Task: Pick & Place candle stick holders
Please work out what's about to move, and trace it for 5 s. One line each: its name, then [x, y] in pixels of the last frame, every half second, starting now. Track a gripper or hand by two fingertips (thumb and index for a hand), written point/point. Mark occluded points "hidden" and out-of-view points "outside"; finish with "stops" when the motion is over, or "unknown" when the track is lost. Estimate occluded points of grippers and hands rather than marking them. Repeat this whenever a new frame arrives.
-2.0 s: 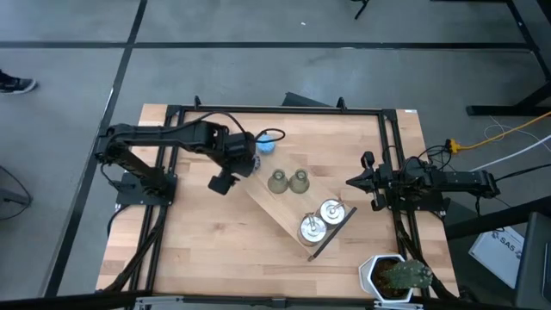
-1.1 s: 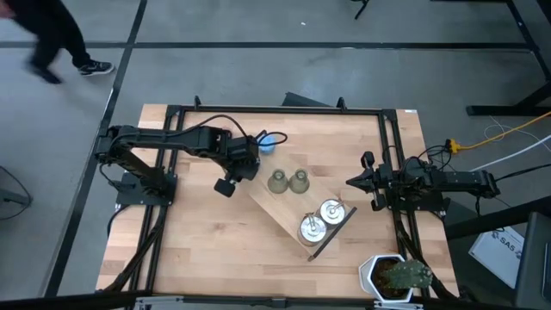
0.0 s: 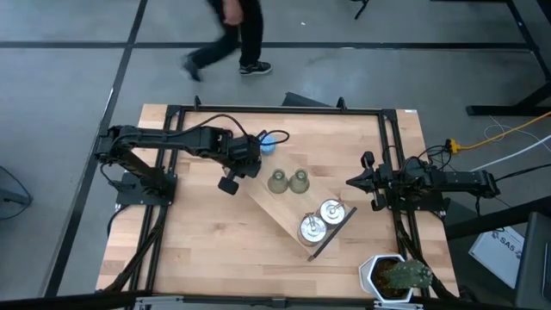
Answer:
robot's left gripper: [253, 171]/[253, 171] [253, 167]/[253, 167] [250, 164]/[250, 164] [246, 152]/[246, 152] [229, 141]/[229, 141] [218, 133]/[218, 133] [208, 131]/[209, 132] [199, 121]/[205, 131] [197, 123]/[209, 134] [197, 128]/[208, 139] [199, 132]/[210, 143]

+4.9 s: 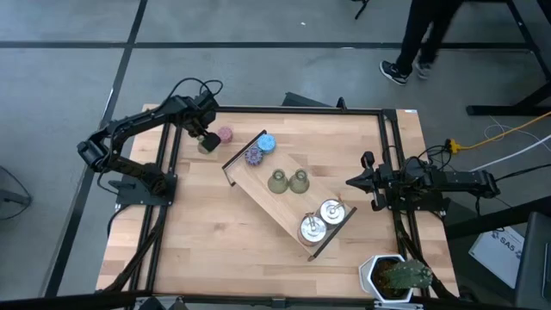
green glass candle holder: [206, 145] [206, 145] [206, 145] [206, 145] [204, 146] [203, 144] [204, 139] [213, 139] [221, 150] [232, 173] [244, 188]
robot's left gripper: [199, 131]/[210, 142] [199, 135]/[209, 145] [200, 135]/[208, 142] [201, 135]/[207, 141] [198, 138]/[204, 144] [198, 134]/[203, 141] [201, 130]/[206, 137] [206, 126]/[210, 135] [218, 138]/[220, 149] [227, 162]/[225, 173] [243, 174]/[240, 185]

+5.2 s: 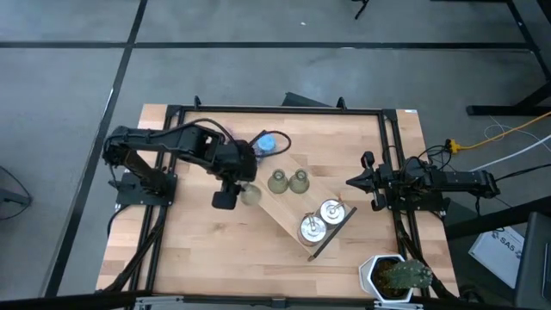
green glass candle holder: [249, 193] [254, 191] [257, 190] [262, 192] [266, 197] [270, 202] [272, 202] [275, 202] stops
robot's left gripper: [248, 179]/[245, 190] [255, 180]/[252, 191] [257, 176]/[254, 187] [263, 179]/[259, 190] [266, 184]/[262, 195] [269, 187]/[264, 198] [272, 190]/[267, 200] [273, 188]/[267, 199] [277, 190]/[272, 200] stops

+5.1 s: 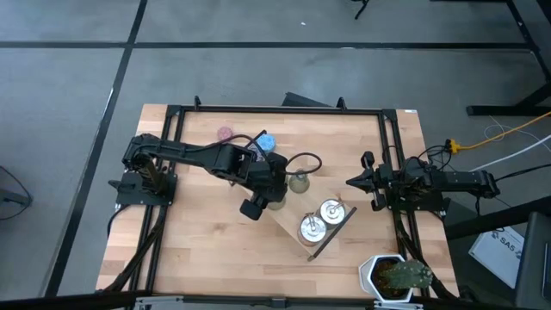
robot's left gripper: [282, 187]/[276, 200] [283, 185]/[274, 201] [275, 181]/[267, 195] [268, 192]/[264, 198] [266, 197]/[266, 197] [269, 200]/[269, 200] [273, 198]/[273, 198] [276, 198]/[276, 198] [279, 196]/[279, 197] [279, 199]/[279, 199] [269, 183]/[269, 183]

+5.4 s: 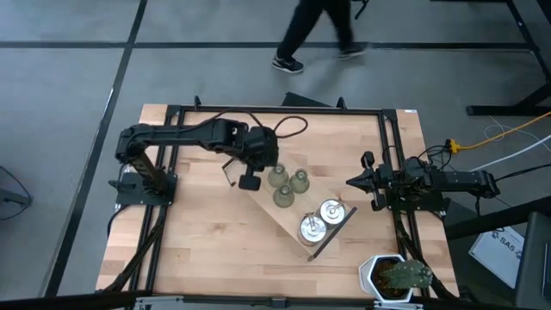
robot's left gripper: [268, 165]/[268, 165] [272, 163]/[272, 164] [275, 166]/[275, 166] [271, 158]/[271, 158] [262, 145]/[262, 145] [243, 132]/[243, 132] [228, 128]/[228, 128] [221, 125]/[221, 125] [216, 133]/[219, 139] [217, 131]/[224, 140] [218, 120]/[229, 129]

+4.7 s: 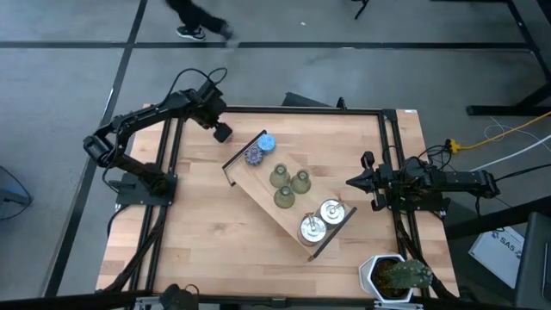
pink ribbed candle holder: [225, 135] [225, 135] [225, 135] [225, 135] [225, 135] [225, 135] [225, 135] [224, 134] [224, 135] [223, 130] [221, 121]
human hand: outside outside outside outside [180, 305]/[168, 297] [186, 302]/[173, 294] [185, 301]/[172, 294] [185, 301]/[172, 294] [183, 302]/[170, 294] [181, 299]/[168, 290] [180, 292]/[166, 282]

